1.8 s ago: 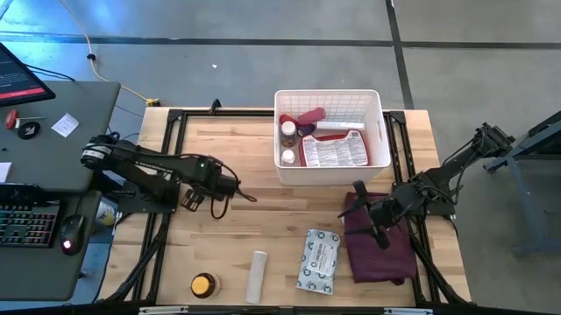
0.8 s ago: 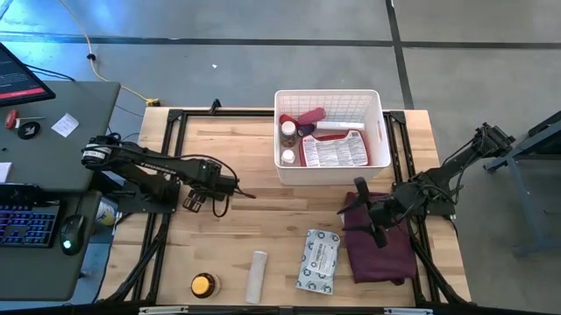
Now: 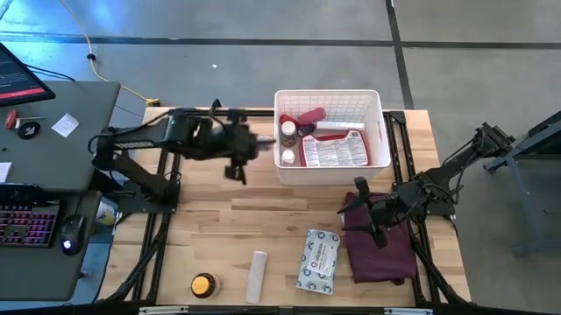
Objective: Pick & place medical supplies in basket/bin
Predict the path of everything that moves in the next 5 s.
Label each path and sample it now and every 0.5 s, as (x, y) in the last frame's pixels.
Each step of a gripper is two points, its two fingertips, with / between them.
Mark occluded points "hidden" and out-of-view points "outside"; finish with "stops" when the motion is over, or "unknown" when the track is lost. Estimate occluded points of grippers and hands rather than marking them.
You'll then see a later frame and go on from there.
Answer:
white plastic basket: (331, 137) (331, 137) (331, 137) (331, 137) (324, 138) (322, 139) stops
robot's left gripper: (256, 137)/(255, 151) (297, 118)/(294, 131) (312, 95)/(309, 108) (303, 118)/(298, 129) (295, 142)/(290, 152) (293, 145)/(287, 155) (286, 141)/(281, 152) (285, 144)/(281, 155) (286, 140)/(281, 154) (285, 136)/(280, 151) (295, 134)/(294, 147)

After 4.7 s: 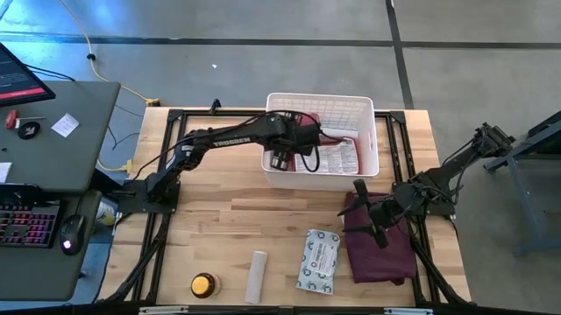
robot's left gripper: (291, 134)/(287, 148) (293, 137)/(292, 149) (276, 158)/(276, 164) (246, 191)/(246, 195) (241, 249)/(239, 255) (261, 256)/(259, 263) (233, 274)/(232, 278) (226, 276)/(224, 293) (213, 281)/(210, 307) (209, 277)/(207, 303) (207, 275)/(206, 298)
robot's right gripper: (343, 230)/(337, 217) (342, 226)/(337, 213) (342, 228)/(337, 214) (341, 232)/(336, 218) (334, 240)/(328, 227) stops

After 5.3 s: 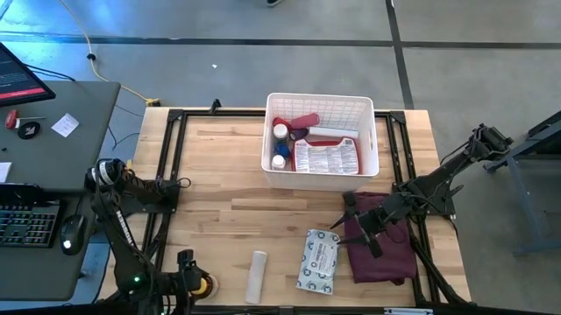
brown bottle with yellow cap: (203, 285) (191, 285) (186, 286) (186, 286) (186, 286) (186, 286) (186, 287) (186, 287) (191, 282) (196, 277) (204, 270)
robot's left gripper: (207, 276)/(206, 296) (203, 279)/(202, 293) (203, 286)/(201, 300) (191, 282)/(191, 303) (185, 273)/(187, 298) (181, 274)/(183, 299) (179, 275)/(182, 300) (179, 275)/(181, 298) (181, 275)/(183, 296) (186, 270)/(188, 291) (201, 259)/(204, 275)

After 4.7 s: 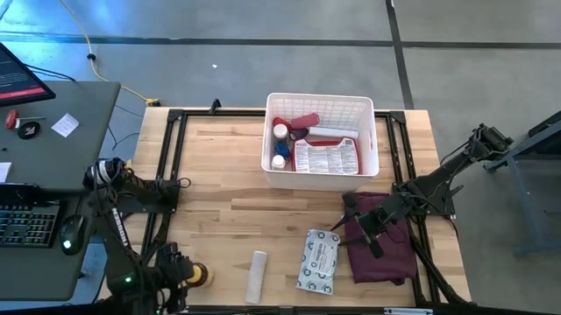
brown bottle with yellow cap: (198, 275) (208, 267) (216, 261) (216, 259) (218, 257) (222, 255) (226, 255) (231, 255) (234, 255) (238, 255) (245, 243)
robot's left gripper: (192, 265)/(195, 285) (207, 256)/(209, 271) (214, 247)/(220, 269) (215, 248)/(219, 265) (216, 246)/(219, 262) (224, 244)/(226, 260) (228, 244)/(230, 260) (232, 246)/(233, 263) (235, 246)/(235, 263) (237, 245)/(237, 262) (244, 231)/(243, 249)
robot's right gripper: (338, 245)/(331, 232) (338, 245)/(331, 232) (338, 245)/(331, 232) (338, 245)/(331, 232) (338, 245)/(331, 232) (337, 243)/(331, 230) (336, 242)/(330, 229) (336, 242)/(330, 229) (341, 242)/(334, 228) (338, 236)/(332, 222) (331, 212)/(328, 196)

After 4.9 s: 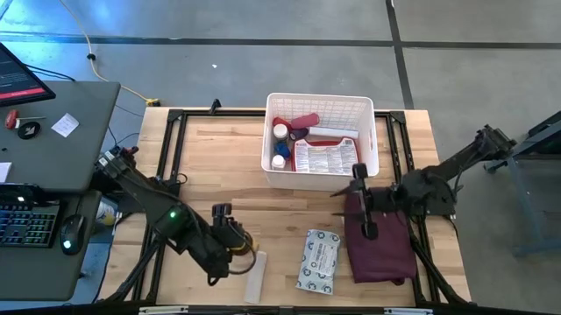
brown bottle with yellow cap: (243, 244) (252, 236) (274, 224) (279, 191) (284, 157) (288, 154) (287, 154) (285, 153) (283, 152) (285, 155) (285, 159)
robot's left gripper: (242, 233)/(241, 251) (248, 227)/(248, 245) (269, 212)/(266, 231) (282, 134)/(283, 152) (282, 127)/(284, 141) (288, 144)/(288, 156) (290, 142)/(290, 155) (285, 149)/(285, 161) (281, 141)/(282, 153) (280, 133)/(282, 146) (285, 151)/(285, 164)
robot's right gripper: (332, 213)/(330, 198) (331, 217)/(328, 203) (337, 228)/(332, 214) stops

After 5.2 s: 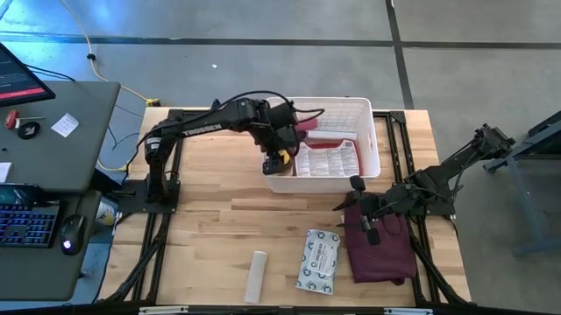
white plastic basket: (321, 144) (321, 146) (320, 146) (320, 146) (320, 146) (320, 146) (320, 146) (320, 145) (317, 139) (313, 131) (311, 129)
brown bottle with yellow cap: (284, 161) (284, 169) (283, 173) (282, 174) (282, 174) (282, 174) (282, 174) (283, 173) (282, 167) (279, 158) (277, 156)
small blue-capped container: hidden hidden hidden (280, 155) hidden hidden hidden (280, 154) (278, 149) (275, 141) (274, 138)
robot's left gripper: (284, 154)/(284, 167) (284, 162)/(284, 173) (284, 160)/(284, 175) (288, 152)/(289, 170) (293, 140)/(293, 161) (301, 148)/(299, 168) (282, 154)/(282, 170) (271, 173)/(271, 188) (275, 179)/(275, 194) stops
robot's right gripper: (338, 226)/(334, 212) (338, 225)/(334, 212) (338, 225)/(334, 212) (339, 226)/(335, 212) (337, 226)/(333, 213) (330, 238)/(326, 224) (328, 231)/(326, 218) (308, 220)/(308, 207) (305, 197)/(307, 185) (293, 187)/(296, 176) (289, 186)/(291, 174)

